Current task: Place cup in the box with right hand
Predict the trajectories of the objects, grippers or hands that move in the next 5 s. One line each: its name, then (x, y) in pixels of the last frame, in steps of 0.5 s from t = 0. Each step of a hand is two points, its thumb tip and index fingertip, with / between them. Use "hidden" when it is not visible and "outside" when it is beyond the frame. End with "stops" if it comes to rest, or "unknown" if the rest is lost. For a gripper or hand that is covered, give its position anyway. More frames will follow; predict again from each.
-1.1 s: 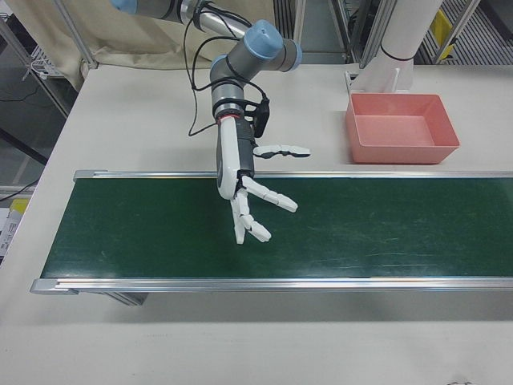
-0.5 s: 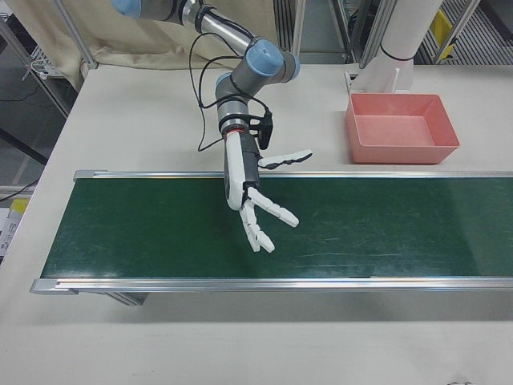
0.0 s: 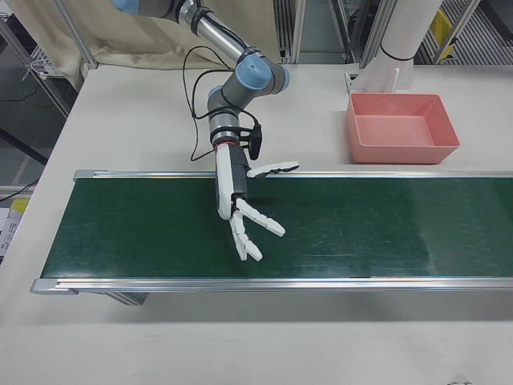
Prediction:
blue plastic cup: hidden hidden hidden hidden hidden hidden (459, 207) (430, 207) (383, 207) (336, 207) (297, 206)
robot hand: (298, 164)/(284, 233) (293, 175)/(277, 235) (292, 177)/(275, 236) (292, 176)/(274, 238) (293, 175)/(276, 239) (296, 175)/(280, 238) (299, 174)/(284, 237) (300, 177)/(285, 237) (300, 178)/(286, 236) (298, 176)/(285, 235) (292, 181)/(276, 234)

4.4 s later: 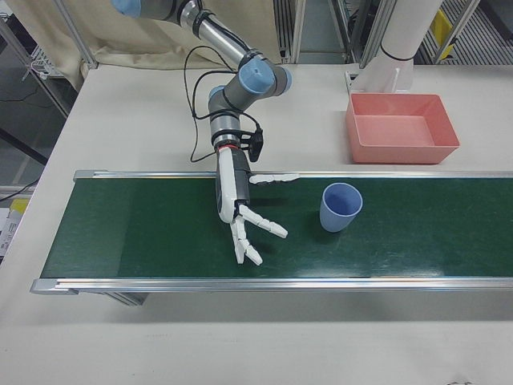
blue plastic cup: (341, 207) (301, 206) (262, 205) (294, 161) (347, 105) (384, 73) (384, 95) (385, 118) (381, 125) (373, 122) (366, 118)
robot hand: (298, 176)/(286, 235) (292, 181)/(277, 234) (287, 186)/(268, 234) (316, 142)/(314, 187) (355, 85)/(375, 126) (385, 48)/(419, 89) (397, 56)/(426, 100) (409, 63)/(432, 112) (392, 74)/(408, 128) (355, 87)/(362, 146) (318, 100)/(317, 164)

